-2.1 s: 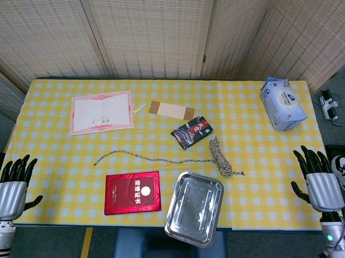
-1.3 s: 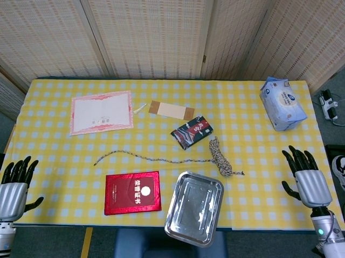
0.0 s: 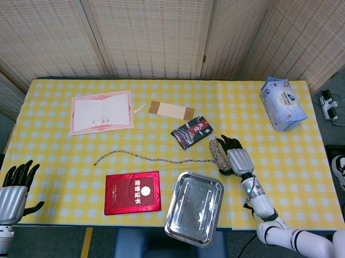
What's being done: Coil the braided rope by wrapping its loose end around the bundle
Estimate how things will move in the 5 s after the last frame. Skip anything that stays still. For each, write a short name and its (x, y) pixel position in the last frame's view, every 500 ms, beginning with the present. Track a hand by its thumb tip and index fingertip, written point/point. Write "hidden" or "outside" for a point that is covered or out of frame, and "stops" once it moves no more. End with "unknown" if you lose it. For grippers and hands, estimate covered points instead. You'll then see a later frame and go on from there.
braided rope bundle: (197, 160) (197, 160) (197, 160) (197, 160) (196, 159) (196, 158) (195, 157) (195, 154) (194, 151) stops
left robot hand: (44, 202)/(39, 164) (46, 202)/(42, 164) (45, 202)/(41, 164) (44, 203)/(40, 165) (44, 203)/(39, 165) (44, 202)/(39, 165) (59, 188)/(59, 157) (89, 164)/(93, 147) (107, 155)/(111, 146) (111, 156)/(113, 149) (112, 156)/(113, 151)
right robot hand: (219, 170)/(217, 139) (236, 162)/(236, 132) (232, 169)/(226, 140) (228, 166)/(223, 149) (225, 164)/(222, 153) (225, 163)/(222, 155) (224, 160)/(221, 152) (222, 156)/(219, 148) (220, 152)/(218, 144) stops

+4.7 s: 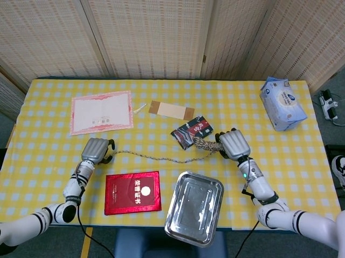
braided rope bundle: (194, 149) (194, 149) (194, 149) (194, 149) (185, 152) (170, 160) (160, 162) (159, 150) (167, 134) (175, 132) (169, 150)
left robot hand: (112, 156)/(114, 149) (112, 155)/(113, 151) (111, 155)/(112, 152) (110, 154)/(111, 152) (112, 146)/(113, 144) (131, 141)/(132, 138) (144, 141)/(145, 138) (138, 149)/(140, 147) (120, 153)/(121, 151) (109, 151)/(110, 149) (117, 148)/(119, 146)
right robot hand: (219, 150)/(217, 142) (220, 150)/(218, 142) (220, 150)/(218, 143) (220, 150)/(218, 143) (206, 157)/(205, 148) (185, 167)/(183, 158) (168, 169)/(166, 160) (164, 156)/(165, 146) (173, 141)/(176, 131) (184, 141)/(186, 129) (179, 160)/(178, 147)

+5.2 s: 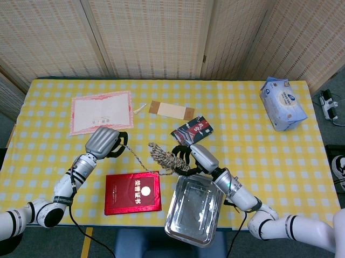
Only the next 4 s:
braided rope bundle: (164, 160) (157, 172) (156, 171) (159, 153) (166, 135) (170, 132) (174, 132) (179, 133) (187, 134)
left robot hand: (123, 147)/(125, 145) (139, 144)/(141, 142) (152, 146)/(154, 144) (150, 152)/(152, 150) (143, 156)/(145, 154) (131, 152)/(132, 150) (123, 147)/(124, 144) (120, 147)/(122, 139) (115, 152)/(119, 118)
right robot hand: (176, 169)/(173, 157) (168, 181)/(163, 168) (163, 180)/(160, 168) (165, 162)/(164, 151) (171, 148)/(173, 135) (176, 146)/(176, 131) (181, 145)/(181, 130) (186, 144)/(185, 129) (191, 145)/(188, 129)

